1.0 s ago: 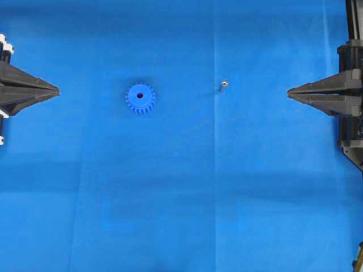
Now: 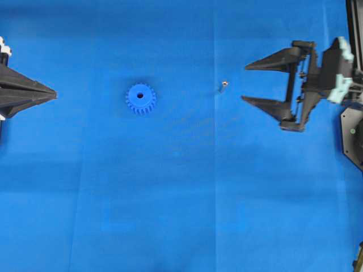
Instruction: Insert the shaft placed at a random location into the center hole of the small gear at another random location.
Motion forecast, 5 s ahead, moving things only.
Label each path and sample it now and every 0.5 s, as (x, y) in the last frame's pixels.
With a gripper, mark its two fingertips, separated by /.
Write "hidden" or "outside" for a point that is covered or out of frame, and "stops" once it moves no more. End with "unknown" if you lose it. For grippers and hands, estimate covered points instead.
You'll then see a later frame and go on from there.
small metal shaft: (223, 86) (223, 86) (223, 86) (223, 86) (223, 84) (213, 83) (181, 86) (149, 88) (135, 89) stops
robot's right gripper: (243, 97)/(250, 64) (220, 95)/(230, 68) (217, 92)/(228, 70) (222, 81)/(224, 78) (220, 79)/(222, 76) (221, 77)/(222, 74) (187, 76)/(188, 73) (144, 84)/(145, 80) (128, 83)/(130, 80) (131, 85)/(132, 82) (130, 82)/(131, 79)

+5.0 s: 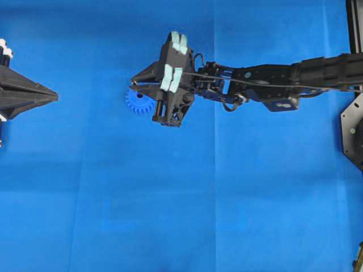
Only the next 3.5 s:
small metal shaft: (135, 87) (136, 84) (138, 91) (138, 91) (137, 89) (137, 88) (140, 94) (140, 95)
robot's right gripper: (130, 81)/(131, 78) (130, 78)/(132, 75) (133, 88)/(134, 85) (133, 89)/(134, 85) (131, 85)/(132, 82) (130, 83)/(131, 80) (133, 89)/(134, 86) (134, 91)/(135, 88)

